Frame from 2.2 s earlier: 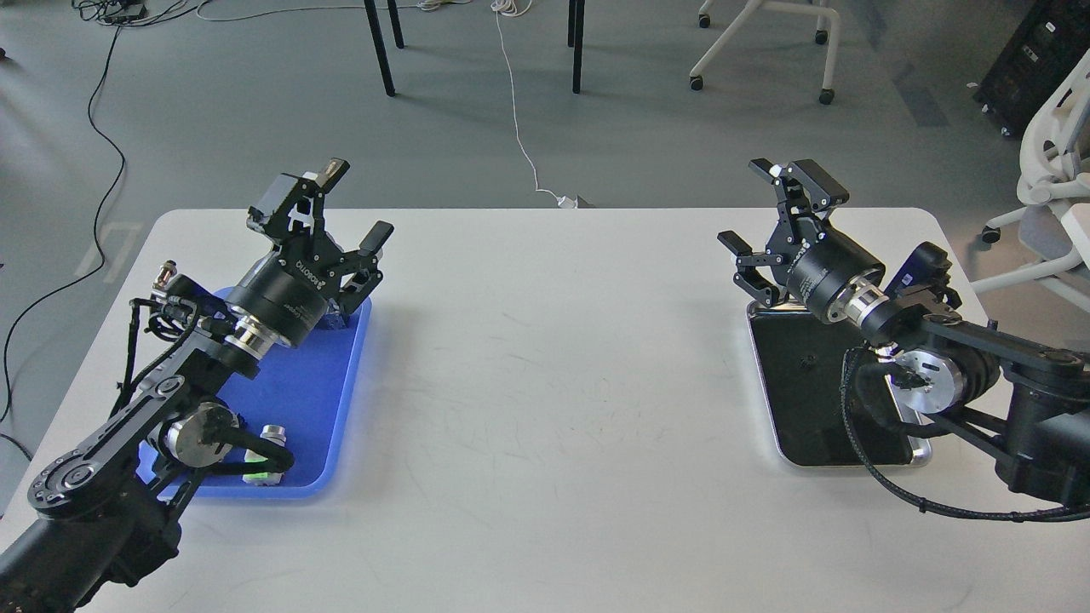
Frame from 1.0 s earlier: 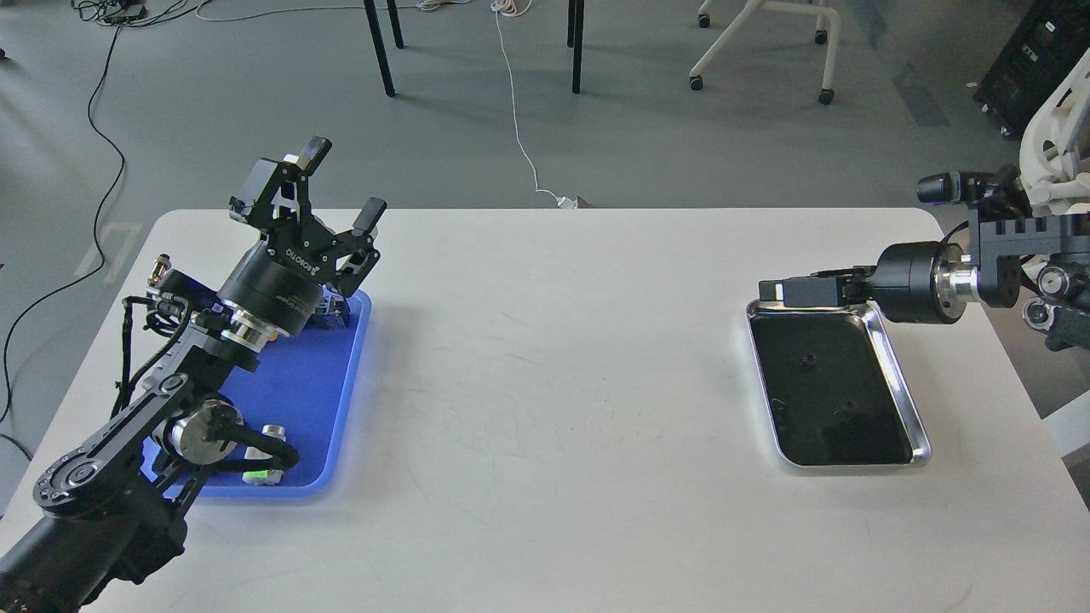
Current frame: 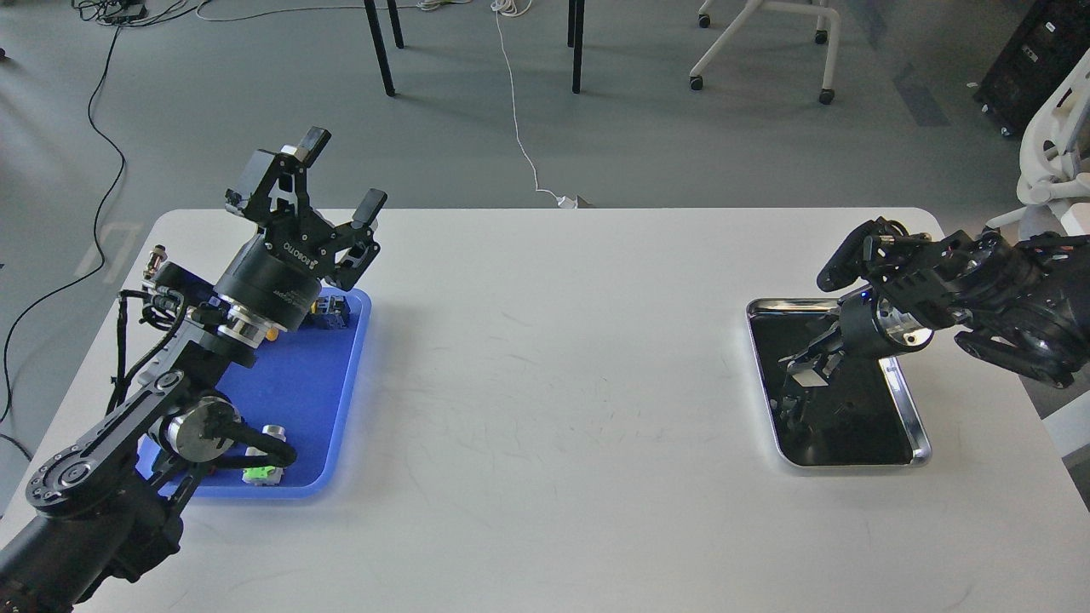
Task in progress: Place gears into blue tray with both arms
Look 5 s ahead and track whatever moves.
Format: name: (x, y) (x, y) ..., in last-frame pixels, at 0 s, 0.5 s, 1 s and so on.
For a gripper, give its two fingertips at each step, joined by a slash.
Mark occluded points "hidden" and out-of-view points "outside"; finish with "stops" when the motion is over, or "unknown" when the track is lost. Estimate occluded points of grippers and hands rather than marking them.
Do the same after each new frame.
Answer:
small black gear: (806, 380) (806, 380) (806, 380) (806, 368) (807, 352) (746, 336) (583, 365) (588, 393) (583, 397) stops
robot's right gripper: (787, 367)/(814, 332) (797, 377)/(822, 346) (794, 375)/(819, 346) (804, 367)/(812, 357) (805, 362)/(811, 355) (745, 294)/(752, 287) (566, 364)/(572, 356) (585, 390)/(591, 382) (578, 405)/(594, 384) (554, 401)/(591, 362) (569, 215)/(603, 246)

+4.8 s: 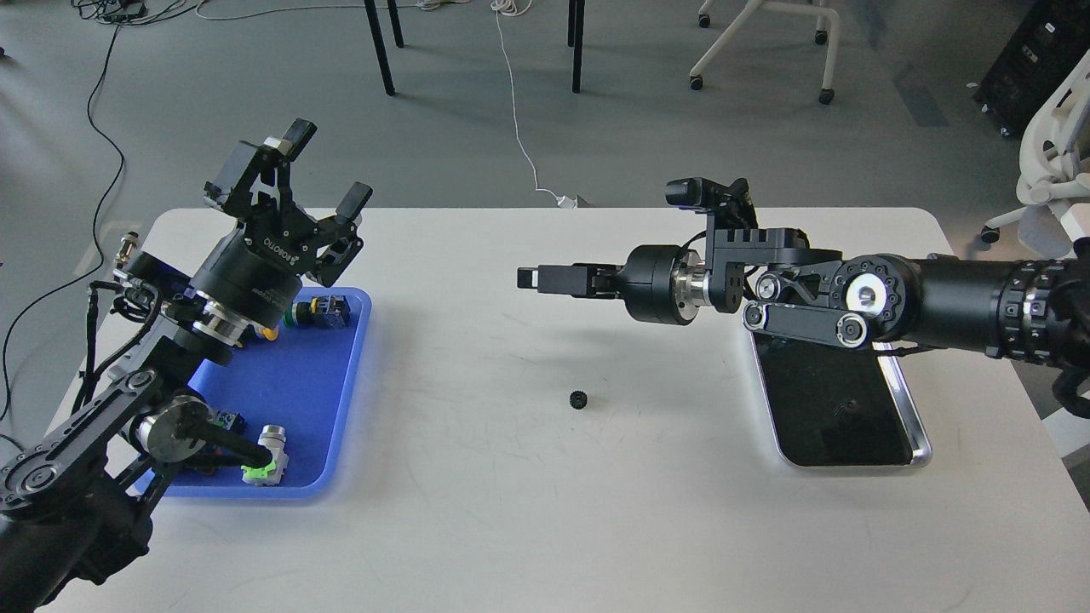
small black gear: (579, 400) (579, 400) (579, 400) (579, 400) (579, 400) (579, 400) (580, 399) (587, 391) (494, 347) (331, 353) (260, 378)
robot's left gripper: (301, 124)/(360, 183) (411, 162)/(430, 211) (620, 365)/(583, 317) (624, 412)/(596, 359) (599, 420)/(577, 381) (598, 414)/(582, 388) (591, 405)/(586, 398) (595, 398)/(590, 391) (504, 339)/(500, 330) (303, 378)/(296, 370) (268, 383)/(254, 368)
robot's right gripper: (520, 286)/(567, 286) (720, 163)/(699, 228) (831, 189)/(787, 252) (850, 199)/(804, 261) (855, 198)/(809, 260) (855, 198)/(809, 261) (854, 198)/(809, 261) (855, 197)/(810, 259) (852, 196)/(806, 258) stops

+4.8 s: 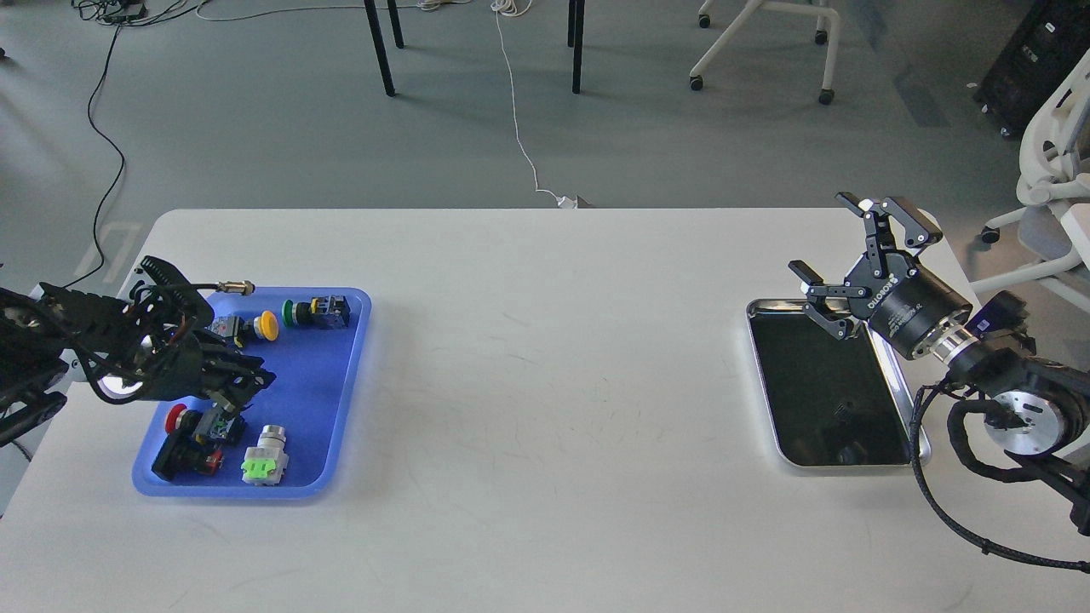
small black gear: (841, 424) (841, 424) (841, 424) (841, 424) (841, 424) (841, 424) (841, 424) (841, 424) (841, 424) (818, 395) (719, 362)
robot's left gripper: (272, 380)/(263, 371) (279, 394)/(242, 357) (393, 233)/(355, 227) (383, 133)/(415, 195) (380, 132)/(421, 194) (374, 130)/(416, 193) stops
robot's right gripper: (844, 198)/(798, 260) (845, 198)/(800, 260) (840, 202)/(798, 265) (809, 253)/(818, 303) (862, 360)/(915, 332) (847, 398)/(887, 359) (838, 422)/(870, 389) (835, 422)/(861, 396) (835, 420)/(850, 404) (836, 415)/(845, 407) (687, 362)/(695, 355)

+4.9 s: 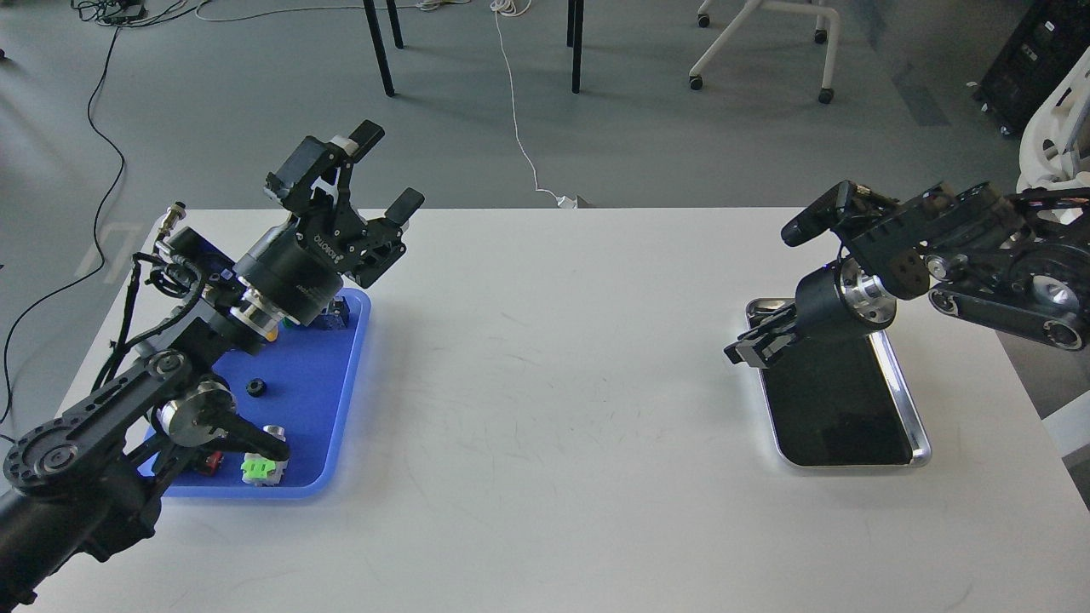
small black gear: (737, 354) (629, 402) (548, 438) (548, 438) (548, 438) (548, 438) (548, 438) (548, 438) (548, 438) (548, 438) (516, 400)
robot's left gripper: (370, 127)/(413, 190) (364, 120)/(408, 184) (363, 123)/(408, 186) (357, 121)/(403, 184) (357, 128)/(398, 190) (492, 281)/(472, 295) (562, 434)/(534, 376) (586, 454)/(561, 405) (565, 468)/(544, 427) (556, 452)/(552, 444) (560, 436)/(556, 429)
robot's right gripper: (724, 356)/(732, 348) (561, 412)/(569, 404) (544, 438)/(554, 427) (535, 447)/(567, 410) (584, 272)/(620, 295) (760, 193)/(725, 253) (845, 186)/(799, 245) (865, 205)/(817, 264) stops

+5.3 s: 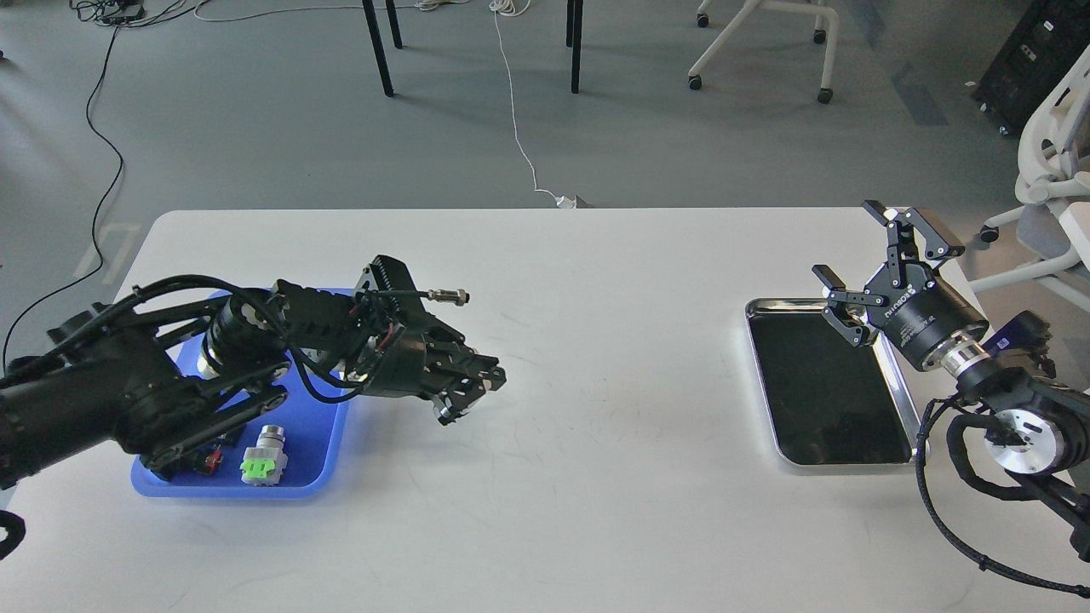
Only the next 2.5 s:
small black gear: (492, 373) (385, 356) (307, 355) (299, 363) (305, 370) (308, 375)
robot's left gripper: (521, 390)/(517, 382) (333, 351)/(326, 343) (301, 359)/(292, 350) (310, 369)/(272, 331) (390, 189)/(363, 212) unknown

